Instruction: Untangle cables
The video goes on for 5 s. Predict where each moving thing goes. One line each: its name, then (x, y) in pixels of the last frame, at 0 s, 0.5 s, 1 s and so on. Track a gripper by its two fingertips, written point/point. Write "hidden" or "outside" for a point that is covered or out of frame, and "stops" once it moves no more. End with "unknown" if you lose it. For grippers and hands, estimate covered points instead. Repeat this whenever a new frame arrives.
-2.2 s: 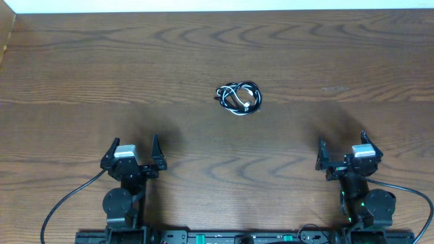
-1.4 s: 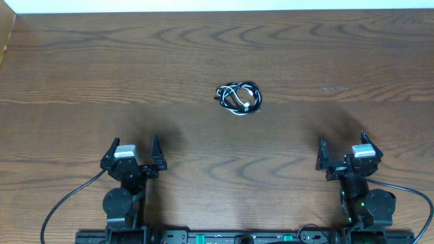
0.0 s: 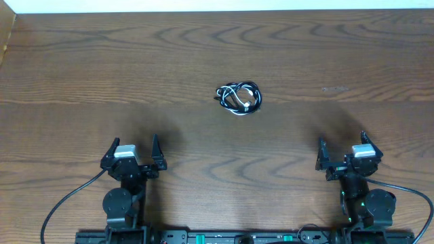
white cable: (237, 99) (237, 99) (237, 99) (237, 99) (237, 99) (237, 99) (237, 99) (239, 100) (242, 102) stops
robot's left gripper: (120, 139)/(155, 136) (120, 139)/(155, 136) (120, 139)/(155, 136) (123, 138)/(159, 137) (119, 124)/(158, 126) (141, 99)/(177, 102) (195, 82)/(221, 86) (221, 88)/(240, 79) (223, 89)/(238, 76) (234, 90)/(237, 87) (242, 79)/(243, 78)
robot's right gripper: (320, 138)/(359, 133) (320, 138)/(359, 133) (320, 138)/(358, 133) (315, 140)/(352, 133) (315, 137)/(353, 127) (314, 113)/(350, 105) (304, 94)/(336, 90) (303, 97)/(332, 94) (303, 98)/(332, 95) (302, 99)/(333, 97) (299, 92)/(328, 91)

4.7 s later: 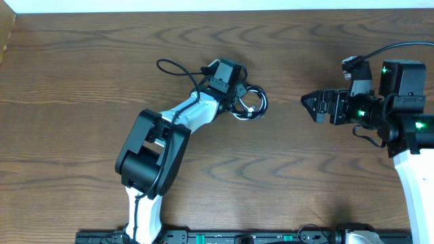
black cable: (248, 102) (245, 102) (242, 102) (239, 101) (248, 100) (262, 99) (271, 99) (271, 99) (271, 99) (270, 103) (269, 109)
white cable: (247, 104) (244, 103) (242, 101) (239, 100) (246, 99) (259, 97) (267, 96) (268, 97) (269, 97) (269, 101) (270, 109)
robot's left gripper: (235, 88)/(236, 87) (251, 81)/(252, 81) (240, 78)/(241, 78) (239, 79)/(239, 78) (244, 74)/(244, 73) (227, 50)/(227, 50) (214, 59)/(214, 58) (224, 83)/(229, 81) (253, 94)/(260, 92) (256, 105)/(263, 103) (255, 108)/(256, 108)
robot's right gripper: (302, 99)/(333, 96) (286, 88)/(314, 88) (265, 92)/(290, 90) (249, 93)/(270, 85) (253, 86)/(270, 86) (268, 91)/(284, 94) (276, 106)/(286, 108) (296, 91)/(314, 97) (301, 97)/(320, 104) (303, 102)/(323, 108) (303, 101)/(323, 107)

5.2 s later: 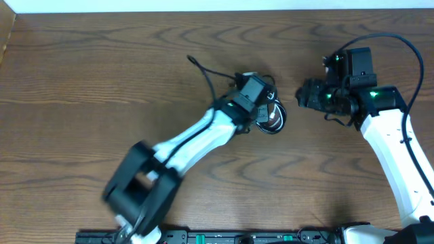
black cable: (269, 112) (266, 112) (263, 112) (261, 108) (298, 126) (318, 137) (299, 127) (283, 118) (282, 121) (280, 123) (280, 124)
white cable: (270, 112) (267, 112) (265, 111) (263, 108) (300, 127) (321, 137) (302, 126) (286, 117) (284, 119) stops
robot's left gripper: (257, 107)/(258, 107) (260, 107)/(262, 107) (257, 107)/(258, 107) (236, 97)/(238, 97) (207, 84)/(207, 84) (207, 88)/(208, 88) (220, 87)/(226, 87) (237, 92)/(252, 95) (245, 92)/(259, 94) (253, 99)/(271, 101) (259, 101)/(276, 104)
robot's right gripper: (296, 92)/(316, 97) (281, 87)/(299, 90) (286, 103)/(291, 105) (311, 121)/(311, 121) (351, 131)/(351, 131) (314, 116)/(314, 116) (305, 99)/(305, 99) (296, 103)/(296, 103) (289, 106)/(289, 106) stops

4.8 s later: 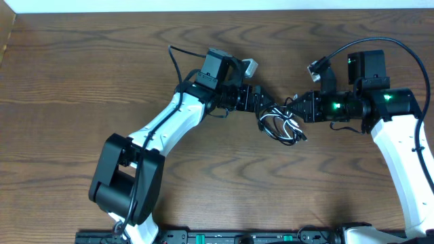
black cable: (280, 124) (280, 125) (281, 125) (286, 125) (290, 125) (283, 119) (275, 113) (252, 108) (226, 104) (231, 104) (235, 103)
white cable: (283, 121) (283, 122) (284, 122) (287, 123) (291, 125) (282, 117) (274, 110) (253, 102) (231, 95) (234, 92) (235, 91)
robot's left gripper: (256, 99)/(274, 102) (260, 99)/(277, 104) (261, 97)/(278, 103) (263, 94)/(278, 102) (266, 109)/(275, 114) (278, 103)/(285, 108) (279, 102)/(279, 102) (235, 90)/(236, 90) (234, 85)/(235, 85) (235, 82)/(236, 82) (236, 82)/(237, 82)
robot's right gripper: (289, 107)/(289, 107) (289, 108)/(289, 108) (289, 108)/(289, 108) (289, 108)/(289, 108) (289, 109)/(289, 109) (288, 109)/(289, 109) (288, 109)/(289, 109) (318, 109)/(319, 109) (278, 95)/(289, 97) (239, 100)/(249, 102) (223, 101)/(224, 101)

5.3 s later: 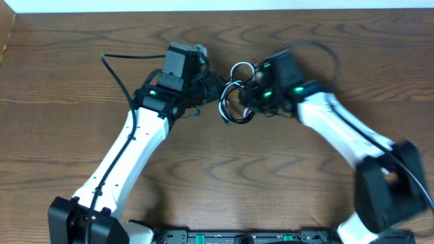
black cable: (239, 102) (308, 118) (307, 119) (303, 115) (304, 114) (304, 114) (304, 114) (305, 114) (307, 115) (294, 122) (281, 128)
white cable: (236, 91) (309, 114) (308, 120) (301, 113) (302, 112) (302, 112) (302, 112) (303, 112) (304, 112) (294, 119) (282, 126)
robot's left gripper: (219, 86)/(220, 85) (194, 92)/(195, 92) (195, 93)/(196, 93) (202, 91)/(205, 91) (255, 88)/(263, 88) (272, 100)/(280, 99) (277, 96)/(286, 96) (279, 97)/(287, 98) (277, 103)/(285, 104) (282, 120)/(283, 120) (272, 105)/(273, 105)
robot's right gripper: (241, 100)/(241, 100) (309, 90)/(309, 90) (301, 98)/(308, 101) (281, 100)/(310, 109) (314, 98)/(341, 112) (314, 101)/(342, 115) (314, 101)/(342, 115) (314, 102)/(342, 115) (314, 102)/(343, 115) (313, 103)/(343, 116) (296, 96)/(315, 102)

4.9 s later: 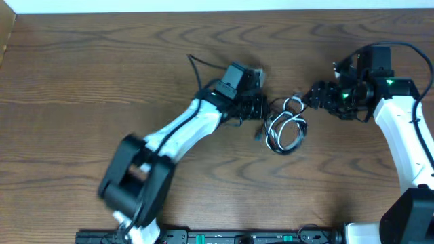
black cable: (283, 127) (270, 132) (261, 135) (258, 135) (251, 129) (247, 129) (254, 128) (274, 124) (275, 118) (276, 119) (277, 122)
white cable: (285, 125) (271, 130) (261, 134) (259, 134) (252, 129) (249, 129) (257, 130) (277, 127) (280, 119) stops
robot's left gripper: (269, 109)/(270, 109) (260, 114)/(261, 114) (253, 116)/(254, 116) (252, 117)/(253, 117) (236, 109)/(237, 109) (237, 108)/(238, 108) (229, 101)/(230, 100) (201, 94)/(202, 94) (214, 101)/(223, 99) (241, 102)/(254, 105) (264, 103)/(274, 112)
robot's right gripper: (302, 98)/(323, 106) (286, 93)/(304, 97) (268, 109)/(285, 107) (283, 116)/(301, 117) (273, 109)/(295, 111) (260, 110)/(277, 111) (303, 125)/(321, 129) (327, 126)/(327, 126) (291, 100)/(291, 100) (286, 99)/(286, 99) (286, 101)/(286, 101)

